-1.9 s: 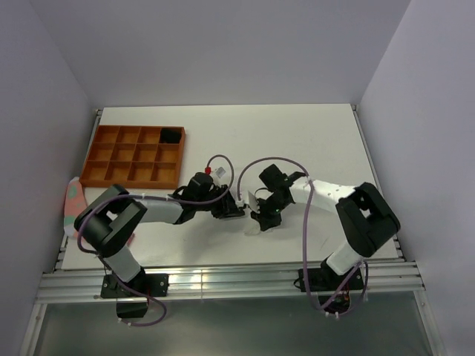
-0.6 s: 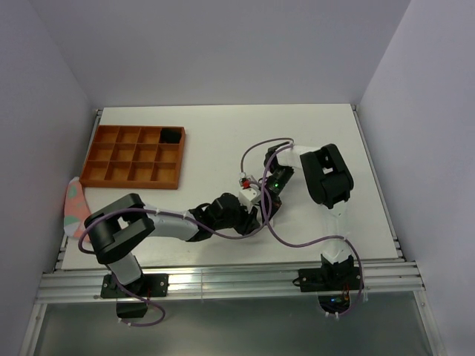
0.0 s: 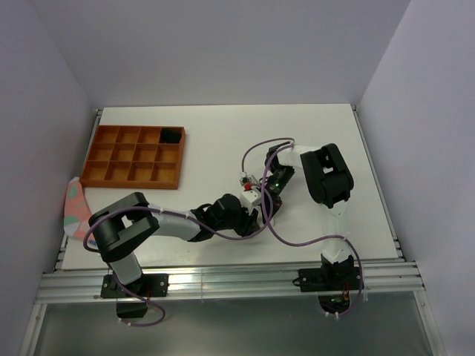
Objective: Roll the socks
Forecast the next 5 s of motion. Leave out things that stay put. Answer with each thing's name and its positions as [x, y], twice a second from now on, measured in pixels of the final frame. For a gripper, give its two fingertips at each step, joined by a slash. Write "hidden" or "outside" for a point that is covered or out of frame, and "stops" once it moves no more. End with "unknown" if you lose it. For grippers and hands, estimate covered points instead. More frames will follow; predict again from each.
white sock with black stripes: [263, 219] [263, 217] [266, 214] [267, 211] [267, 211] [267, 210] [270, 209] [270, 212] [268, 217] [263, 219] [261, 218]
robot's left gripper: [255, 222]/[259, 227] [259, 222]/[260, 224] [261, 222]/[261, 222] [261, 222]/[261, 222] [261, 222]/[261, 222] [262, 222]/[262, 222] [266, 225]/[266, 225] [268, 226]/[268, 226] [267, 232]/[267, 232] [261, 230]/[261, 230] [258, 227]/[258, 227]
robot's right gripper: [265, 223]/[265, 223] [266, 224]/[266, 224] [266, 219]/[268, 215] [273, 202]/[278, 198] [272, 200]/[278, 197] [270, 197]/[271, 197] [260, 197]/[260, 197] [259, 197]/[260, 196] [259, 193]/[265, 188] [281, 174]/[288, 170] [276, 215]/[278, 206]

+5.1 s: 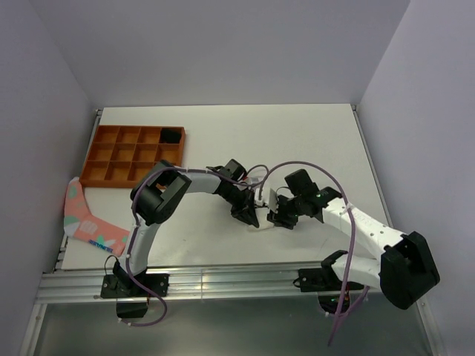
robot's left gripper: [257, 227]/[257, 227] [256, 226]/[256, 226] [255, 226]/[255, 226] [255, 226]/[255, 226] [251, 227]/[254, 225] [250, 219]/[253, 218] [251, 214]/[253, 213] [250, 213]/[250, 213] [245, 213]/[245, 213] [242, 219]/[247, 220] [263, 214]/[268, 219]
robot's right gripper: [275, 224]/[276, 214] [266, 236]/[265, 224] [261, 233]/[260, 222] [261, 229]/[259, 220] [258, 227]/[258, 226] [259, 224]/[259, 223] [261, 222]/[261, 221] [264, 219]/[264, 218] [267, 223]/[267, 222] stops

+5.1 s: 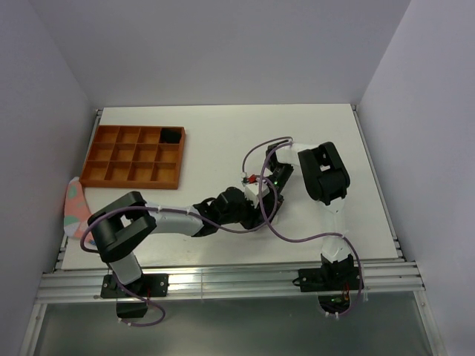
white sock with black stripes: [264, 215] [264, 215] [267, 214] [269, 214] [267, 217] [262, 219] [255, 221] [254, 223] [252, 223] [249, 225] [248, 227]
robot's left gripper: [262, 215]/[267, 221] [260, 218]/[265, 224] [263, 218]/[265, 220] [266, 219]/[266, 219] [265, 224]/[265, 224] [257, 223]/[257, 223] [251, 227]/[251, 227] [248, 230]/[248, 230] [248, 230]/[248, 230] [245, 231]/[247, 231] [243, 223]/[247, 220]
robot's right gripper: [268, 223]/[268, 223] [268, 223]/[268, 223] [269, 222]/[269, 222] [268, 215]/[271, 212] [279, 201]/[284, 196] [288, 197]/[293, 190] [271, 225]/[272, 212] [261, 236]/[259, 223] [257, 237]/[256, 226] [255, 230]/[254, 229] [255, 232]/[255, 231]

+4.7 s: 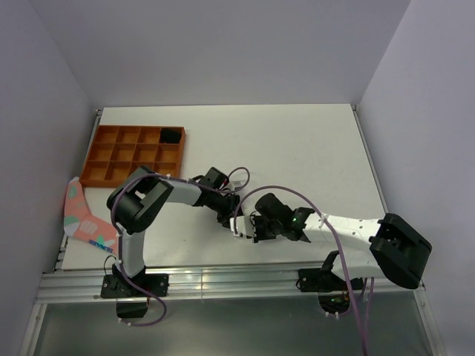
white sock with black stripes: [248, 225] [247, 228] [249, 227] [251, 228] [252, 229] [252, 229] [252, 229] [256, 228] [262, 228] stops
robot's left gripper: [244, 230]/[248, 229] [239, 217]/[243, 215] [223, 213]/[227, 212] [231, 221]/[237, 223] [238, 224]/[246, 230] [247, 224]/[255, 231] [246, 227]/[253, 233] [257, 230]/[257, 230] [258, 230]/[258, 230] [265, 231]/[265, 231] [263, 231]/[263, 231]
robot's right gripper: [255, 231]/[255, 230] [256, 232]/[256, 231] [257, 231]/[257, 230] [257, 231]/[257, 231] [259, 233]/[259, 233] [259, 233]/[259, 233] [259, 232]/[259, 232] [262, 231]/[263, 229] [268, 208]/[272, 204] [289, 204]/[292, 198] [279, 228]/[280, 218]

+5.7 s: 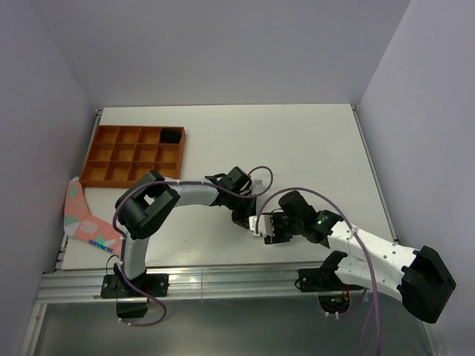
robot's left gripper: [257, 232]/[257, 232] [256, 233]/[256, 233] [251, 236]/[253, 235] [244, 230]/[249, 228] [224, 222]/[229, 220] [227, 221]/[233, 221] [241, 217]/[248, 221] [247, 223]/[253, 228] [248, 227]/[253, 232] [255, 228]/[256, 229] [258, 228]/[259, 229]
robot's right gripper: [269, 235]/[268, 223] [265, 239]/[264, 229] [263, 237]/[262, 234] [261, 239]/[261, 236] [262, 237]/[262, 234] [264, 234]/[264, 233] [264, 234]/[264, 232] [264, 234]/[265, 233] [265, 233]/[265, 232] [268, 232]/[269, 231] [271, 230]/[275, 225]

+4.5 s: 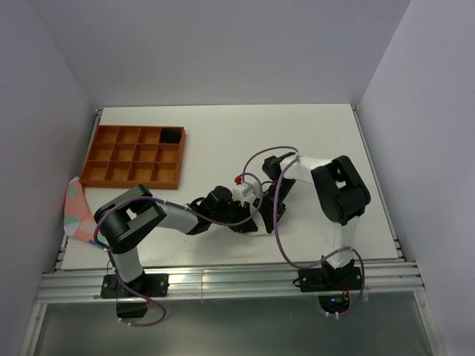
white sock with black stripes: [258, 230] [261, 229] [263, 230] [263, 230] [263, 230] [263, 230] [262, 229] [261, 223] [251, 188] [228, 151] [221, 152]
robot's left gripper: [255, 228]/[257, 229] [258, 228]/[259, 229] [255, 231]/[256, 231] [254, 232]/[256, 232] [254, 231]/[256, 231] [256, 231]/[258, 231] [257, 231]/[259, 230] [245, 226]/[250, 225] [229, 199]/[234, 198] [219, 166]/[225, 163] [211, 168]/[215, 167]
robot's right gripper: [268, 232]/[269, 230] [271, 230]/[275, 224] [268, 223]/[272, 215] [267, 225]/[271, 218] [267, 228]/[270, 224] [266, 226]/[269, 224] [268, 227]/[268, 227] [267, 225]/[268, 225] [257, 191]/[258, 190] [230, 156]/[231, 155] [228, 153]/[228, 153]

